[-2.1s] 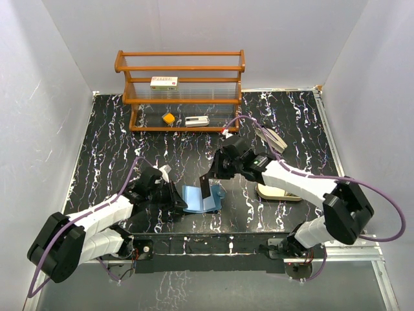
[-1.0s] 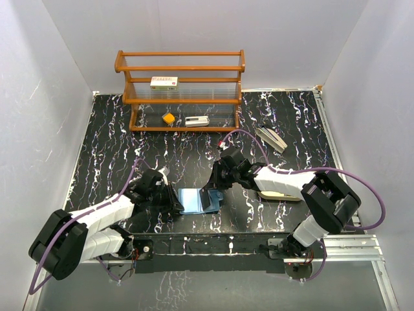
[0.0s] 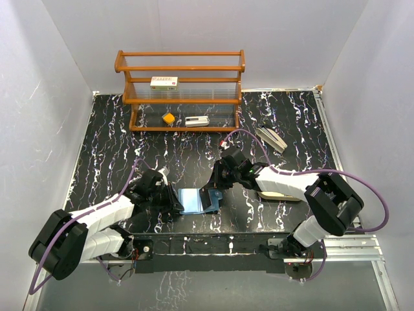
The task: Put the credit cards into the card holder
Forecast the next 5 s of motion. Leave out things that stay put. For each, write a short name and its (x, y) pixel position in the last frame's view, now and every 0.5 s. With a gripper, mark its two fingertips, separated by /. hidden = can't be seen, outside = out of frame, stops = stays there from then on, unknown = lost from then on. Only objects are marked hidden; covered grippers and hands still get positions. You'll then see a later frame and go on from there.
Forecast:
black credit card: (205, 199) (202, 199) (204, 200) (205, 200) (204, 200) (203, 200) (201, 200) (199, 200) (197, 200) (197, 198) (196, 196)
robot's right gripper: (206, 187)/(207, 187) (204, 188)/(205, 188) (208, 190)/(209, 190) (209, 190)/(210, 190) (208, 190)/(209, 190) (205, 188)/(206, 188) (202, 189)/(206, 190) (200, 192)/(205, 193) (198, 193)/(203, 194) (197, 194)/(202, 195) (210, 184)/(222, 185)

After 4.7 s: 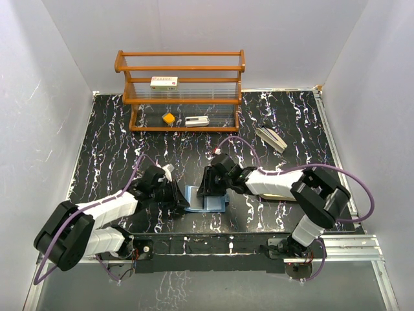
white credit card with black stripe: hidden hidden (289, 185) (289, 185) (289, 185) (289, 185) (290, 184) (288, 178) (280, 166) (258, 164) (231, 162)
robot's left gripper: (187, 205)/(189, 205) (183, 202)/(187, 201) (180, 196)/(190, 194) (182, 196)/(194, 194) (181, 198)/(193, 197) (180, 198)/(193, 197) (180, 198)/(193, 197) (180, 198)/(192, 196) (180, 193)/(192, 191) (185, 189)/(196, 184) (197, 185)/(201, 178)
robot's right gripper: (198, 192)/(206, 194) (219, 180)/(233, 180) (261, 174)/(277, 176) (281, 174)/(296, 177) (288, 179)/(300, 182) (293, 180)/(300, 181) (295, 179)/(297, 179) (294, 175)/(296, 175) (286, 164)/(287, 165) (260, 157)/(261, 157) (237, 155)/(238, 156)

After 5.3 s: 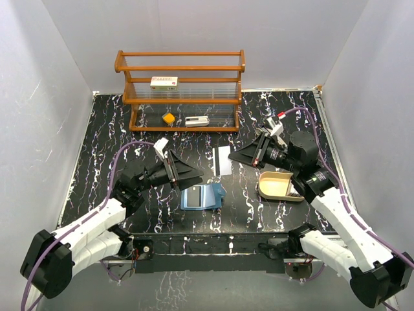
white credit card with black stripe: (222, 161) (212, 172) (204, 181) (195, 187) (194, 191) (196, 194) (198, 196) (200, 196) (202, 196) (204, 196) (200, 194)
robot's left gripper: (202, 179)/(203, 172) (205, 169)/(205, 168) (199, 175)/(200, 175) (190, 179)/(191, 179) (189, 184)/(190, 184) (192, 188)/(193, 188) (195, 190)/(195, 189) (197, 190)/(197, 189) (200, 190)/(200, 190) (200, 189)/(201, 189) (197, 187)/(202, 183)
robot's right gripper: (229, 155)/(229, 155) (214, 169)/(215, 169) (216, 171)/(219, 173) (217, 179)/(221, 181) (205, 184)/(208, 184) (213, 187)/(216, 187) (216, 190)/(218, 190) (215, 189)/(218, 189) (216, 189)/(218, 189) (215, 189)/(218, 189) (219, 195)/(222, 195)

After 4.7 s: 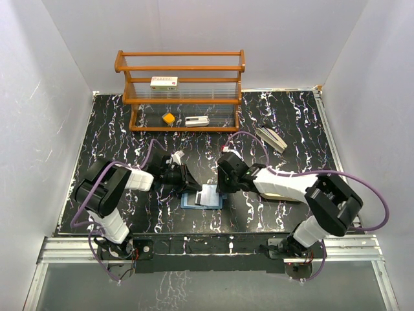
blue card holder: (202, 197) (195, 194) stops
black credit card: (194, 196) (186, 192) stops
robot's left gripper: (200, 189)/(201, 188) (193, 185)/(201, 181) (188, 186)/(198, 181) (189, 189)/(199, 185) (195, 193)/(204, 188) (191, 191)/(201, 186) (192, 190)/(202, 184) (196, 189)/(205, 184) (196, 189)/(205, 183) (172, 183)/(183, 176) (173, 190)/(183, 184)
robot's right gripper: (217, 191)/(220, 191) (219, 194)/(221, 194) (219, 194)/(221, 194) (218, 193)/(220, 193) (218, 193)/(220, 193) (217, 187)/(220, 187) (210, 187)/(212, 188) (210, 191)/(212, 192) (211, 186)/(213, 186) (211, 183)/(216, 184) (209, 183)/(215, 183)

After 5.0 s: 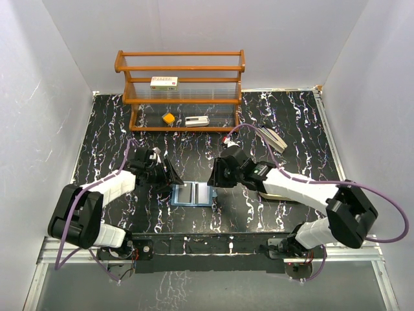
blue card holder: (193, 194) (199, 196) (204, 198) stops
black credit card: (184, 193) (190, 196) (195, 198) stops
white credit card with black stripe: (202, 193) (207, 195) (212, 196) stops
robot's left gripper: (172, 189)/(182, 183) (181, 196)/(189, 190) (181, 192)/(189, 185) (185, 193)/(192, 185) stops
robot's right gripper: (209, 183)/(214, 183) (203, 186)/(208, 186) (199, 190)/(203, 190) (201, 196)/(202, 196) stops

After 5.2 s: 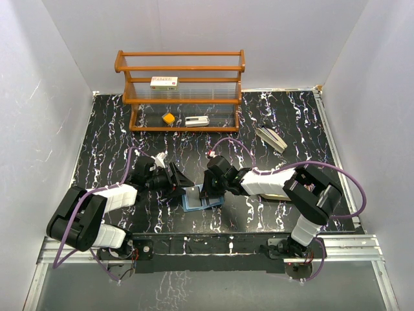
black credit card: (193, 198) (193, 198) (198, 197) (202, 197) (207, 197) (212, 196) stops
robot's left gripper: (186, 191)/(194, 184) (190, 193)/(197, 186) (195, 191)/(202, 185) (198, 192)/(206, 186) (203, 195)/(212, 189) (204, 195)/(212, 189) (198, 187)/(211, 183) (189, 188)/(206, 186) (185, 189)/(203, 189) (184, 187)/(201, 188) (184, 185)/(201, 186)
robot's right gripper: (200, 196)/(201, 196) (199, 197)/(200, 197) (202, 197)/(205, 197) (211, 195)/(215, 195) (232, 179)/(237, 180) (249, 174)/(256, 175) (269, 166)/(281, 169) (284, 176)/(296, 179) (288, 179)/(298, 182) (293, 178)/(298, 179) (293, 176)/(295, 177)

